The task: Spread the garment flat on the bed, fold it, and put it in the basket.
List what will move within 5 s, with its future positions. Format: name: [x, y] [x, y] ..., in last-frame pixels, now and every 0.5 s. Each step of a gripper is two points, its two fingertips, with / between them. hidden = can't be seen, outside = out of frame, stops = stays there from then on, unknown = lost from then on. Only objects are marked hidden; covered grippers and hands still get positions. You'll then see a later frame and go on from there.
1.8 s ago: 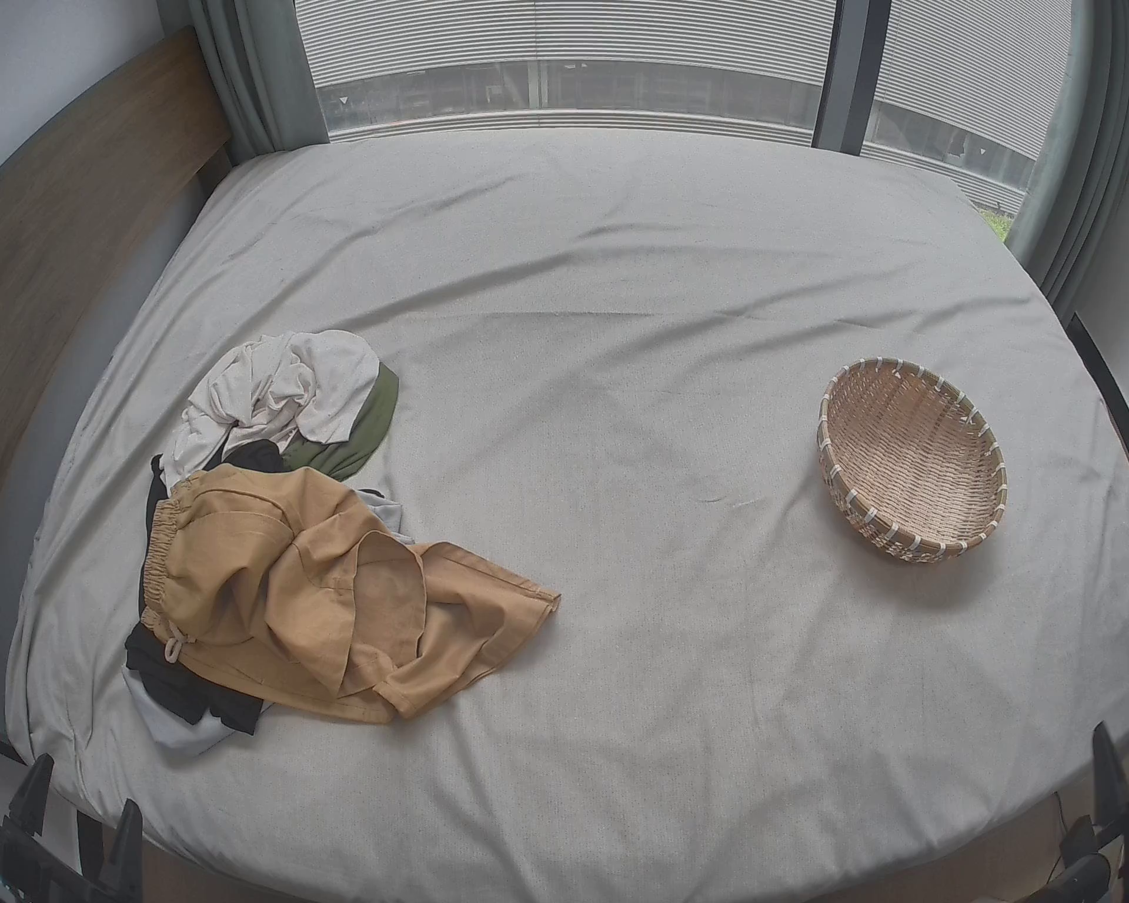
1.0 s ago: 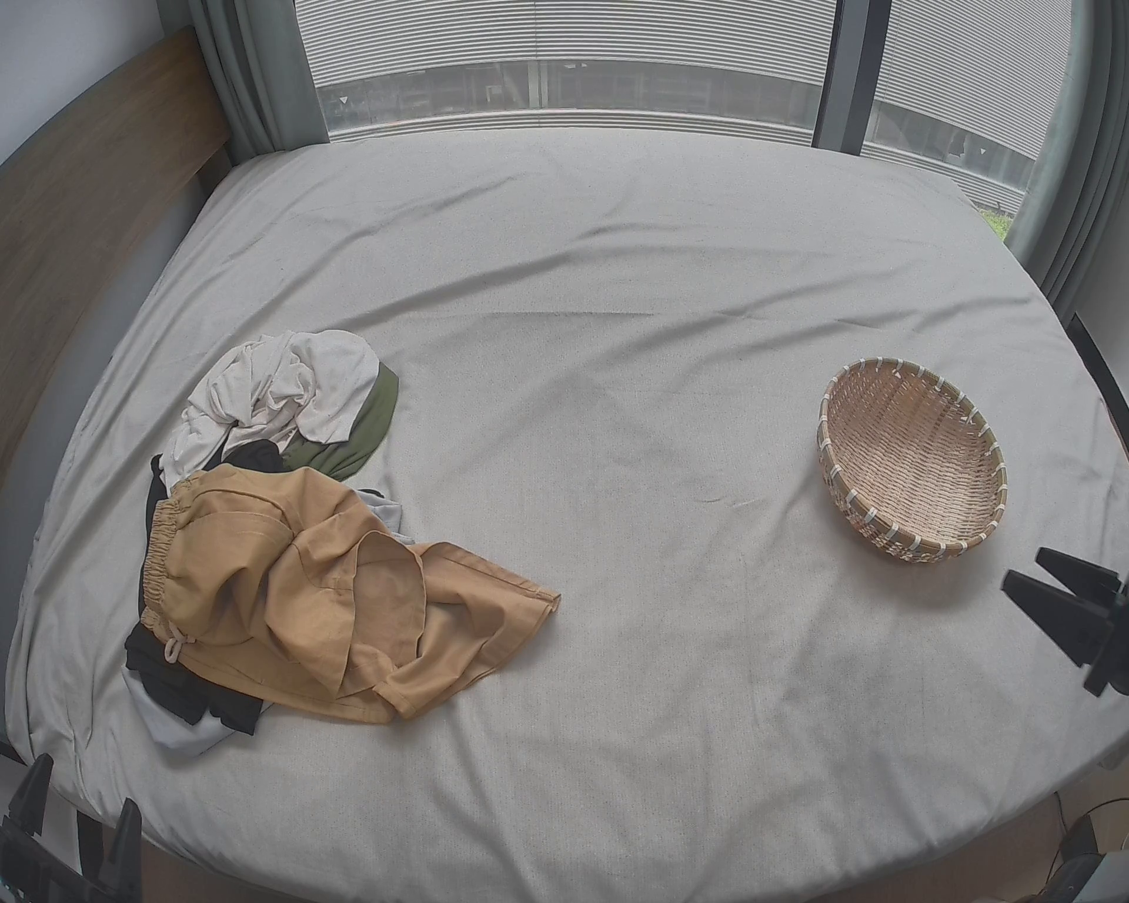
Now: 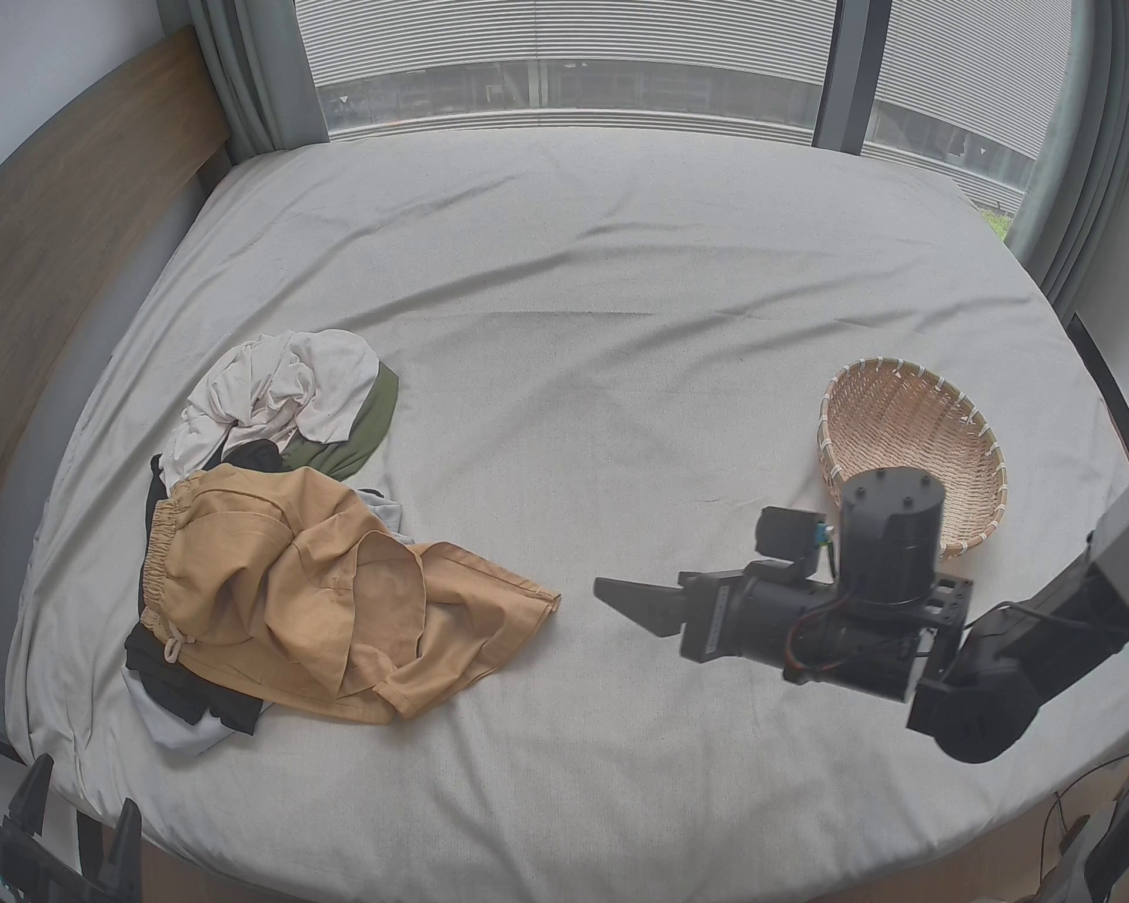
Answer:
tan drawstring shorts: [332, 596] [332, 596] [332, 596] [332, 596] [332, 598] [349, 615] [421, 627] [488, 635] [535, 635] [556, 631] [558, 633]
robot's right gripper: [589, 578]/[672, 572] [510, 618]/[592, 612] [481, 620]/[558, 615] [460, 614]/[535, 613] [482, 621]/[485, 621] [536, 651]/[539, 651] [632, 653]/[636, 653] [721, 635]/[724, 634] [765, 610]/[768, 610] [776, 601]/[781, 601] [758, 568]/[829, 567]

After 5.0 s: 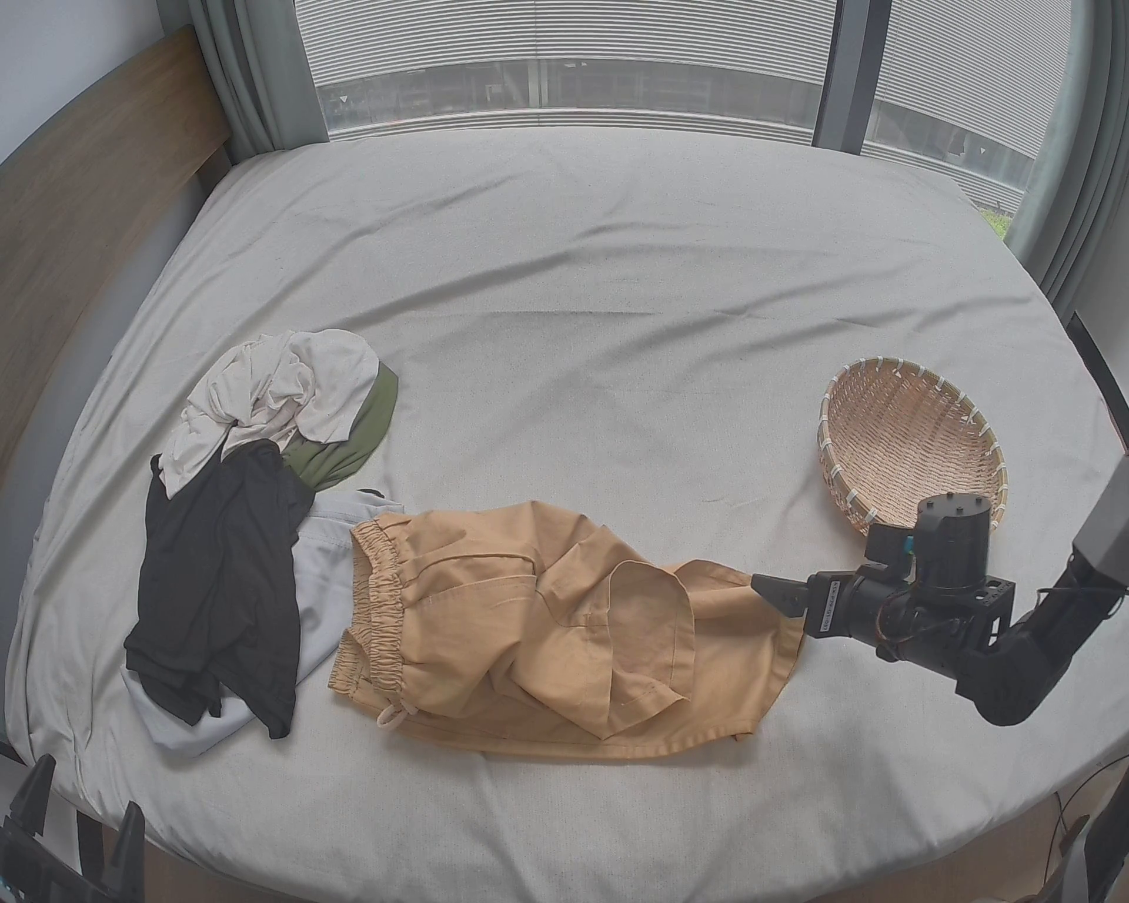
robot's left gripper: [53, 756]/[133, 804] [54, 755]/[137, 807] [54, 756]/[136, 807] [54, 756]/[136, 806] [54, 756]/[136, 806] [54, 756]/[136, 806] [54, 756]/[136, 806] [54, 756]/[135, 806] [54, 756]/[135, 806] [44, 746]/[124, 798] [46, 624]/[65, 649]
robot's right gripper: [758, 568]/[829, 567] [679, 566]/[746, 557] [585, 608]/[655, 593] [546, 618]/[616, 603] [583, 617]/[587, 616] [620, 605]/[624, 604] [568, 606]/[628, 601] [528, 605]/[594, 603] [561, 598]/[564, 598] [591, 595]/[594, 595] [614, 601]/[618, 601]

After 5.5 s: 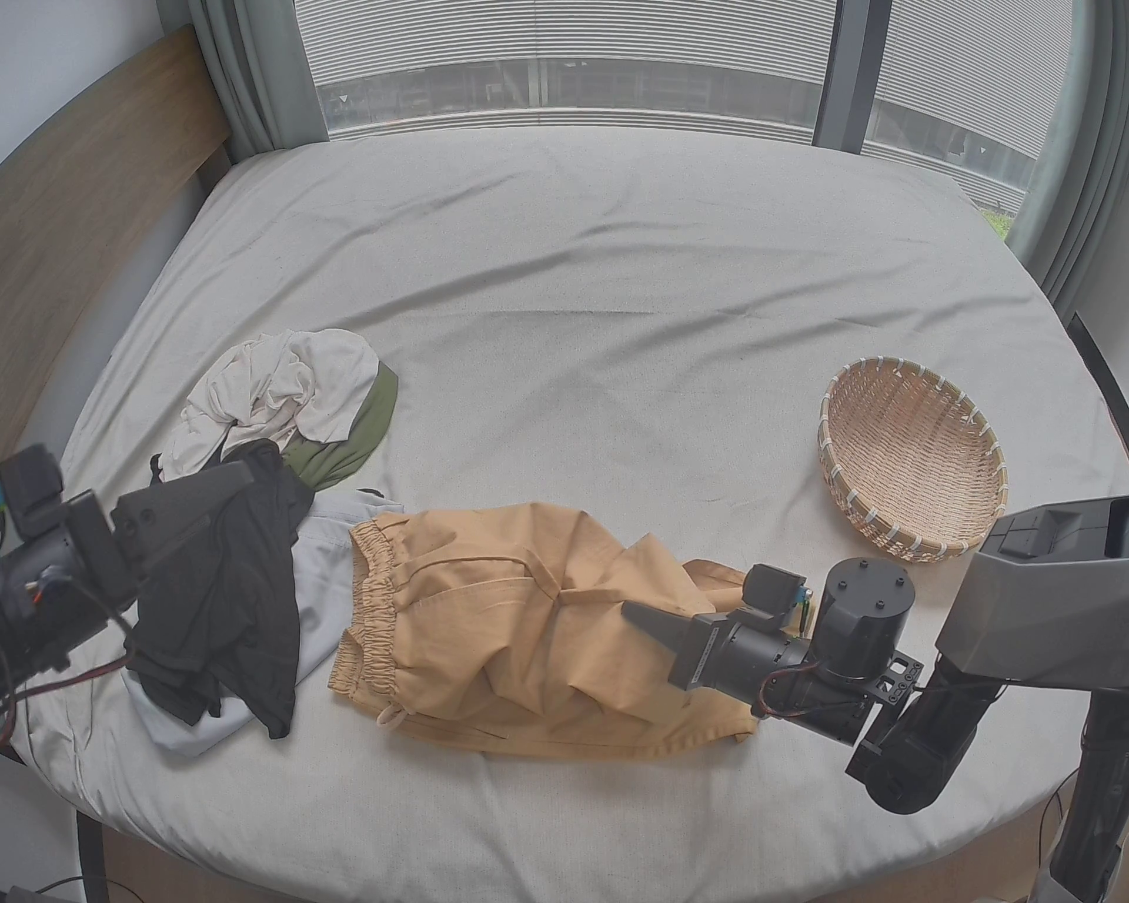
robot's left gripper: [211, 505]/[251, 461] [278, 567]/[332, 540] [321, 594]/[372, 567] [360, 598]/[409, 560] [386, 595]/[431, 551] [415, 596]/[451, 540] [424, 600]/[460, 555] [435, 590]/[446, 578] [428, 559]/[430, 557] [415, 576]/[445, 540] [431, 561]/[433, 559]
robot's right gripper: [629, 597]/[632, 597] [634, 590]/[638, 590] [640, 589]/[643, 589] [641, 585]/[644, 585] [641, 585]/[644, 585] [642, 584]/[645, 585] [641, 584]/[644, 585] [640, 582]/[644, 582] [643, 577]/[646, 577] stops

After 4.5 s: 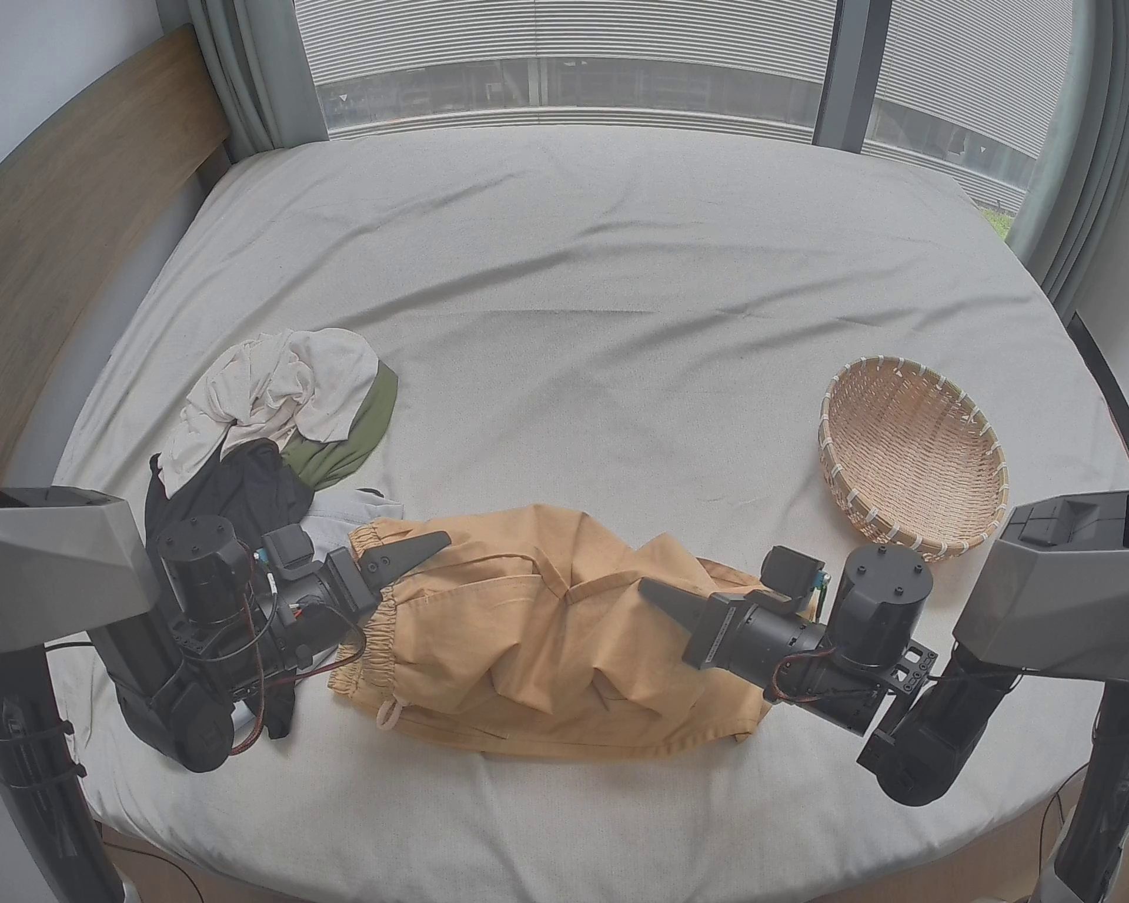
tan drawstring shorts: [559, 631] [563, 621] [566, 602] [565, 583] [564, 573] [564, 566] [564, 545] [568, 545] [572, 545] [570, 559] [568, 569]
robot's left gripper: [415, 576]/[445, 540] [431, 561]/[433, 559] [382, 471]/[383, 468] [346, 458]/[347, 455] [317, 452]/[318, 450] [305, 444]/[306, 441] [310, 396]/[311, 393] [329, 378]/[330, 375] [363, 373]/[365, 369] [357, 405]/[386, 360] [327, 442]/[366, 398]
robot's right gripper: [646, 576]/[649, 576] [650, 573]/[653, 573] [755, 465]/[758, 467] [800, 427]/[801, 429] [798, 415]/[800, 417] [808, 404]/[809, 406] [787, 347]/[789, 349] [785, 329]/[788, 331] [766, 329]/[768, 331] [752, 315]/[795, 347] [746, 409]/[793, 436]

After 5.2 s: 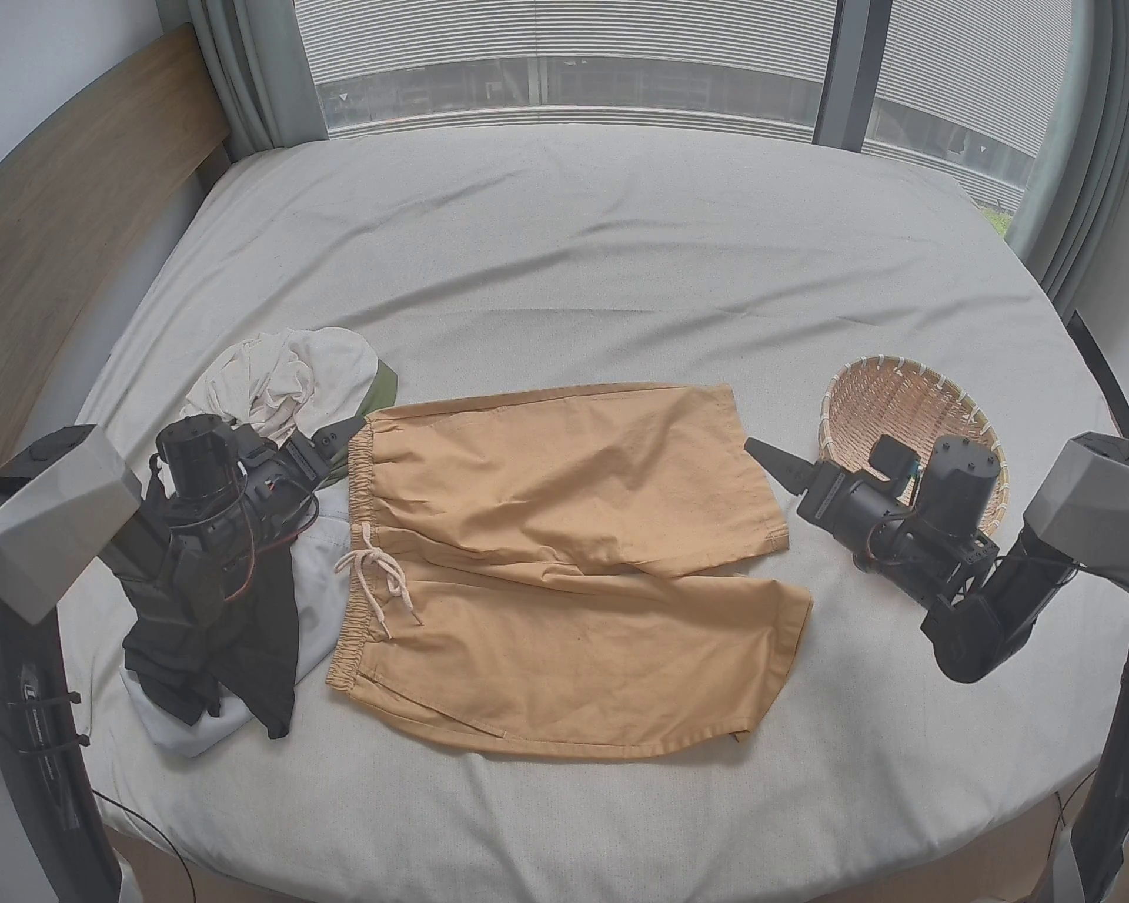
robot's left gripper: [323, 472]/[363, 429] [344, 529]/[379, 503] [350, 572]/[393, 559] [354, 587]/[397, 575] [353, 593]/[398, 583] [353, 597]/[398, 588] [352, 611]/[398, 600] [328, 635]/[378, 631] [329, 674]/[379, 669] [355, 673]/[359, 673] [353, 675]/[357, 675]
robot's right gripper: [756, 442]/[803, 470] [787, 500]/[822, 551] [786, 578]/[828, 619] [771, 566]/[810, 612] [785, 560]/[794, 576] [793, 532]/[795, 535] [792, 516]/[795, 520] [798, 505]/[839, 549] [782, 517]/[826, 560] [787, 561]/[834, 598] [767, 672]/[825, 689]

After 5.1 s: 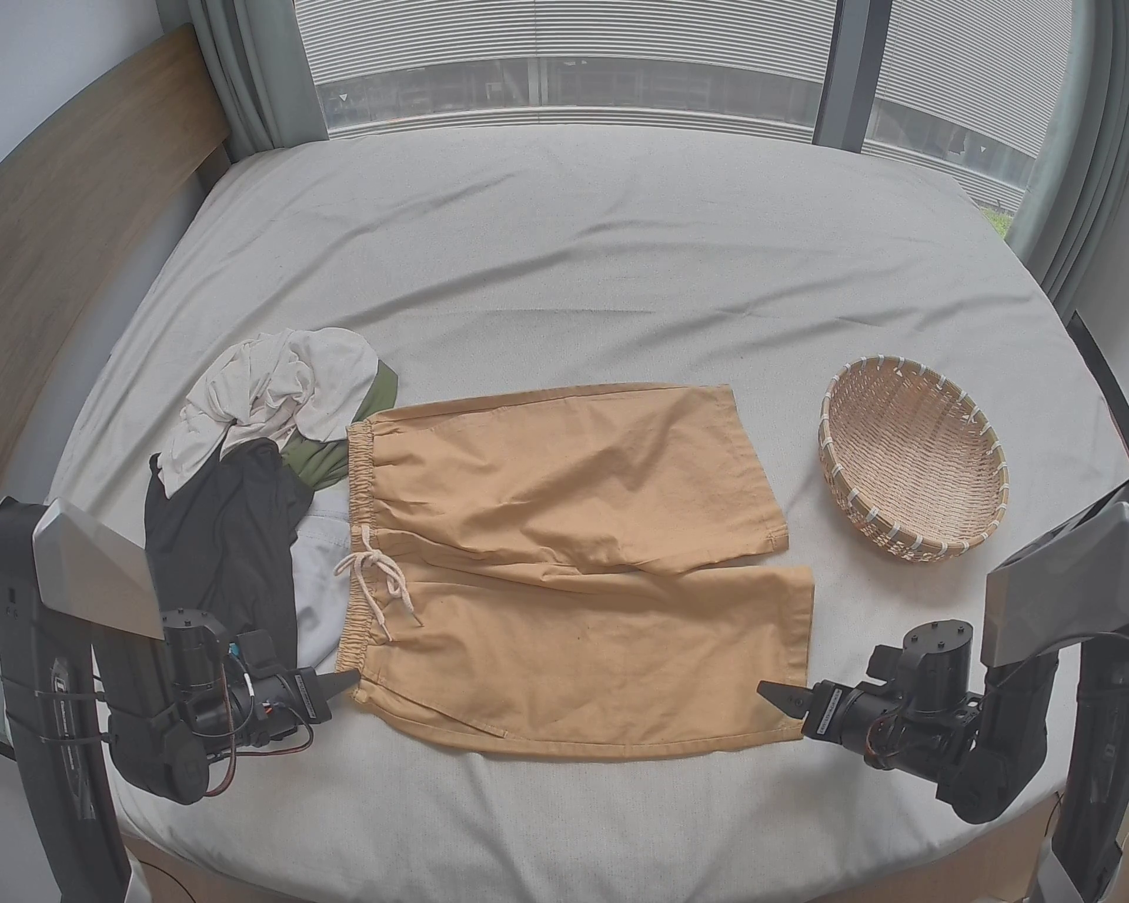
tan drawstring shorts: [575, 571] [573, 577] [572, 582] [570, 587] [563, 601] [559, 605] [555, 586] [547, 547] [553, 523] [561, 505] [561, 499]
robot's left gripper: [353, 674]/[357, 673] [353, 671]/[357, 670] [347, 667]/[351, 667] [324, 707]/[328, 706] [319, 733]/[323, 733] [311, 743]/[316, 744] [312, 705]/[316, 705] [294, 606]/[297, 605] [307, 550]/[310, 548] [302, 519]/[304, 516] [294, 514]/[296, 511]
robot's right gripper: [763, 684]/[821, 699] [761, 710]/[810, 720] [785, 713]/[788, 714] [794, 732]/[798, 732] [785, 756]/[788, 756] [779, 768]/[782, 768] [790, 688]/[793, 689] [799, 546]/[802, 547] [821, 464]/[823, 465] [812, 424]/[814, 426] [818, 399]/[820, 402]

